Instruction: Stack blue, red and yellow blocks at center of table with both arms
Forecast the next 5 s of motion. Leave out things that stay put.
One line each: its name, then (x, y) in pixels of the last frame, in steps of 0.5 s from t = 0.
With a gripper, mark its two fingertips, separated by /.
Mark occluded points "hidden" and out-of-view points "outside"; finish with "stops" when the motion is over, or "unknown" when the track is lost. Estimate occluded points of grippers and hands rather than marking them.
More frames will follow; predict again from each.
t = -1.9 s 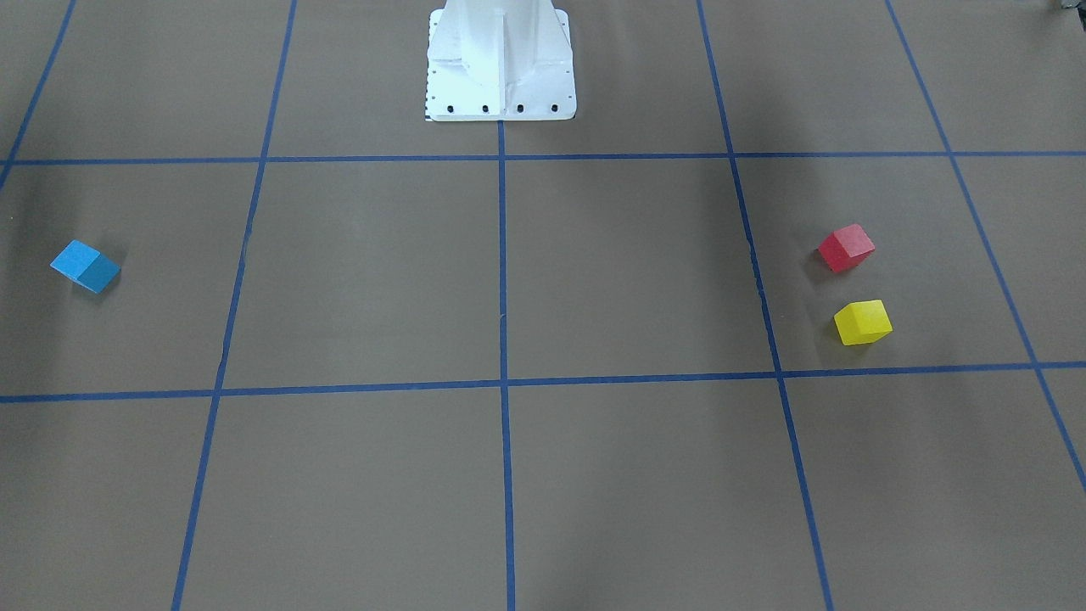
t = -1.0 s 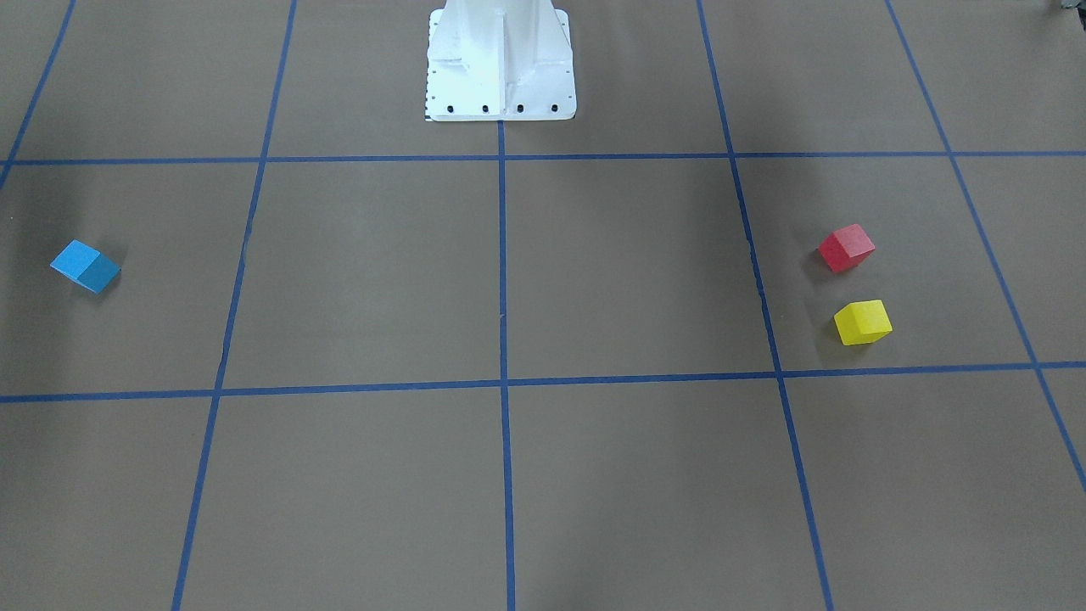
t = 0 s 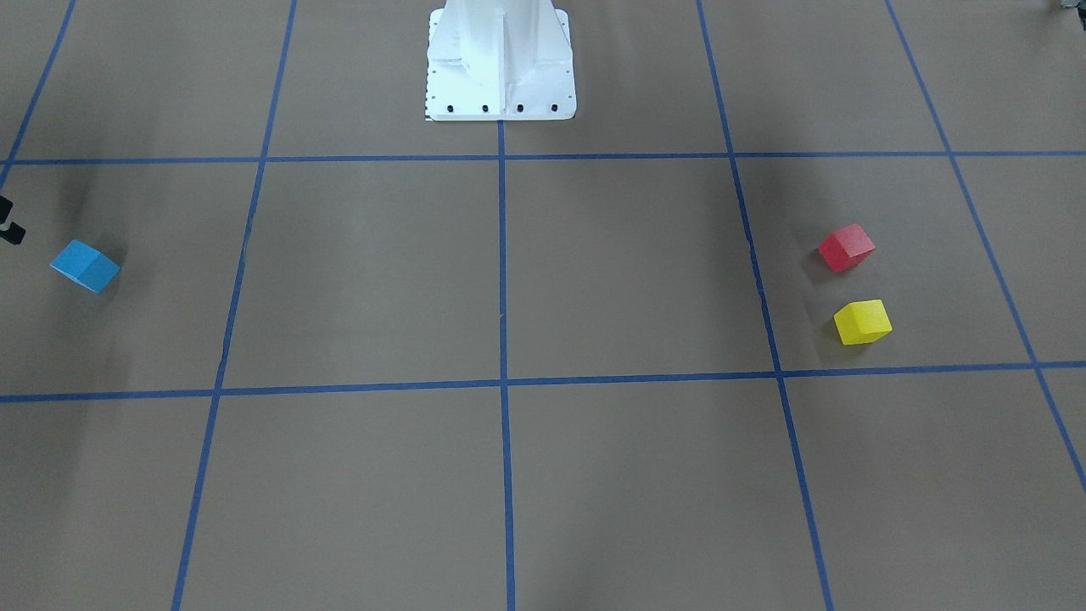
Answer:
blue block: (85, 266) (85, 266) (85, 266) (90, 266) (100, 264) (118, 264) (292, 282) (448, 299) (465, 301) (482, 302) (497, 304)
robot's right gripper: (25, 243)/outside (76, 258)/(26, 238) (94, 275)/(49, 248) (101, 283)/(56, 256) (113, 279)/(83, 266) (171, 277)/(133, 280) (313, 290)/(275, 297) (475, 307)/(439, 309) (522, 312)/(488, 313) (521, 318)/(472, 319) (491, 350)/(424, 352)

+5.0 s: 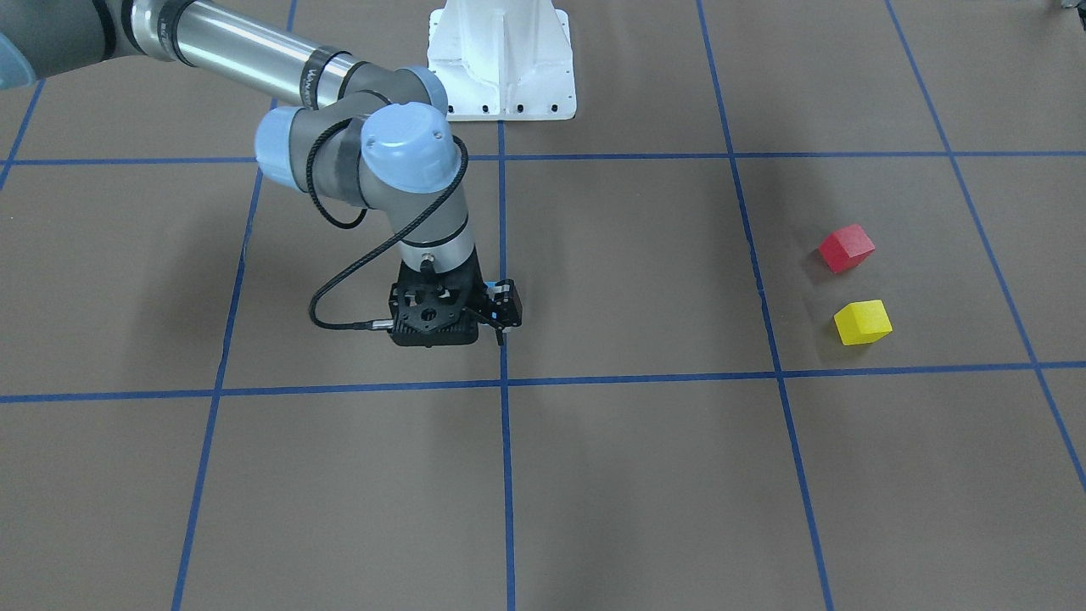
red block: (847, 248) (847, 248) (847, 248) (847, 248) (847, 248) (847, 248) (815, 245) (773, 242) (729, 240) (572, 272) (520, 282)
robot's left gripper: outside outside/(1050, 230) (1019, 273)/(956, 257) (926, 275)/(867, 272) (899, 255)/(848, 264) (879, 245)/(831, 258) (864, 247)/(821, 257) (839, 237)/(809, 242) (744, 237)/(708, 240) (595, 270)/(555, 270) (527, 292)/(489, 291)
robot's right gripper: (498, 346)/(432, 348) (316, 391)/(234, 402) (31, 379)/outside outside stops

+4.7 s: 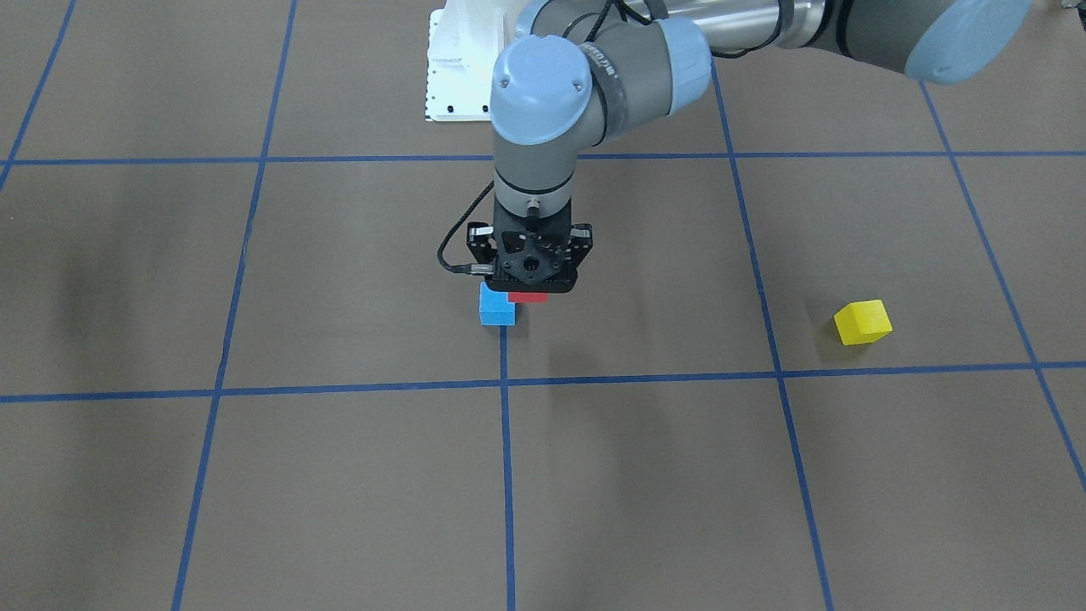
red block: (528, 280) (515, 283) (503, 285) stops
robot's left gripper: (552, 281)/(513, 280) (525, 295)/(488, 293) (520, 293)/(484, 291) (518, 293)/(481, 290) (532, 291)/(469, 287) (673, 304)/(604, 295) (911, 303)/(840, 287) (952, 311)/(885, 300) (916, 320)/(859, 318) (891, 319)/(836, 319) (871, 321)/(835, 321)

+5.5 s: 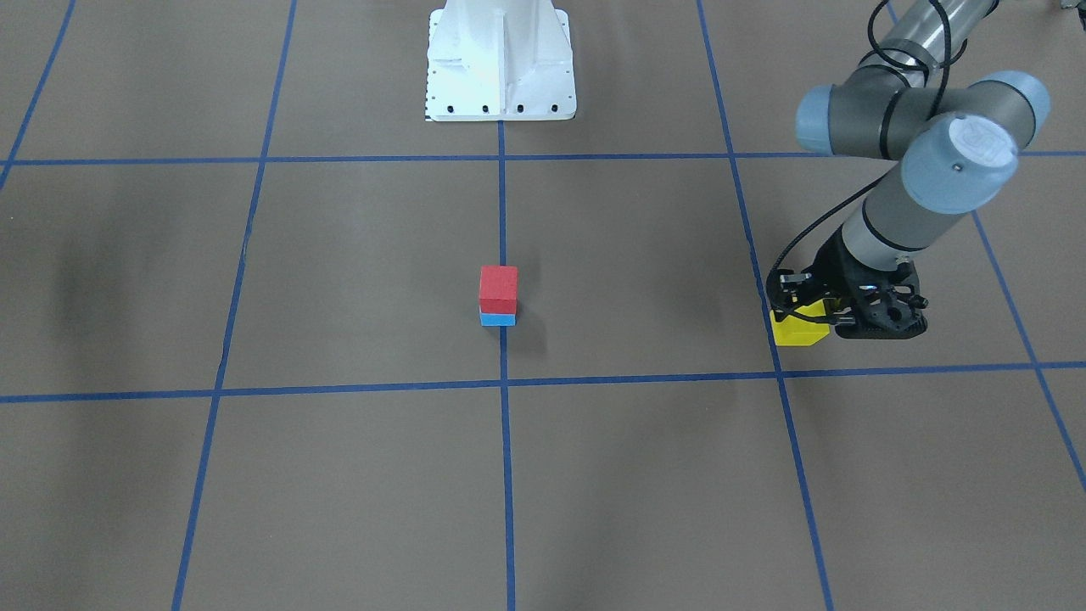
yellow block: (799, 324) (631, 290) (518, 269) (509, 272) (500, 275) stops
robot's left gripper: (818, 319)/(783, 318) (653, 281)/(613, 280) (517, 264)/(477, 264) (511, 272)/(473, 271) (520, 275)/(482, 273) (520, 275)/(482, 274) (516, 276)/(478, 273) (519, 276)/(477, 273) (541, 270)/(477, 267) (750, 278)/(676, 266) outside/(1009, 240)

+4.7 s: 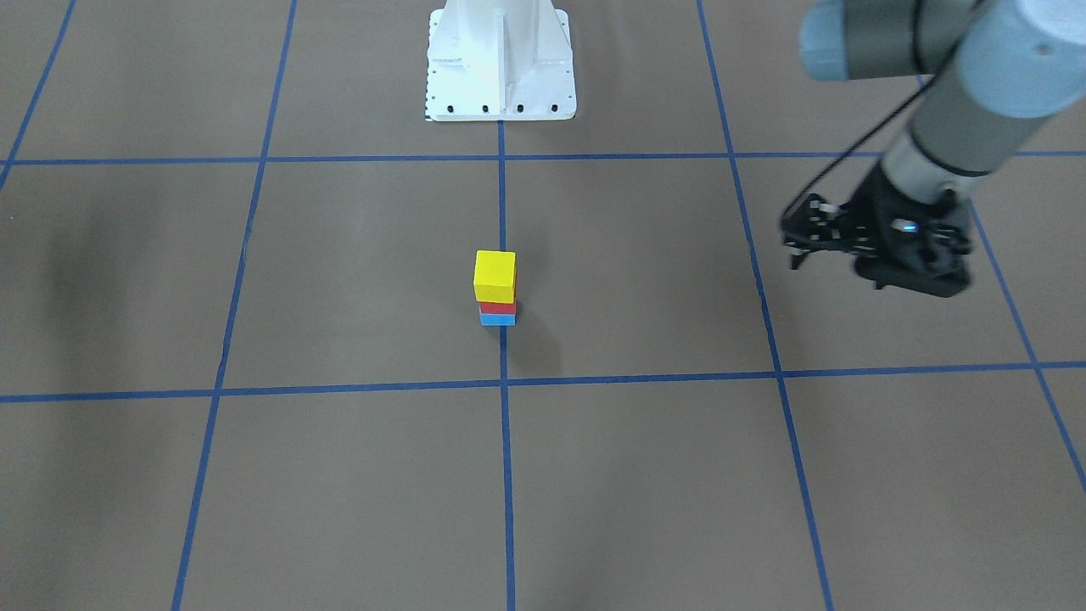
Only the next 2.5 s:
robot's left gripper: (876, 283)/(798, 265) outside/(1081, 219) outside outside stops

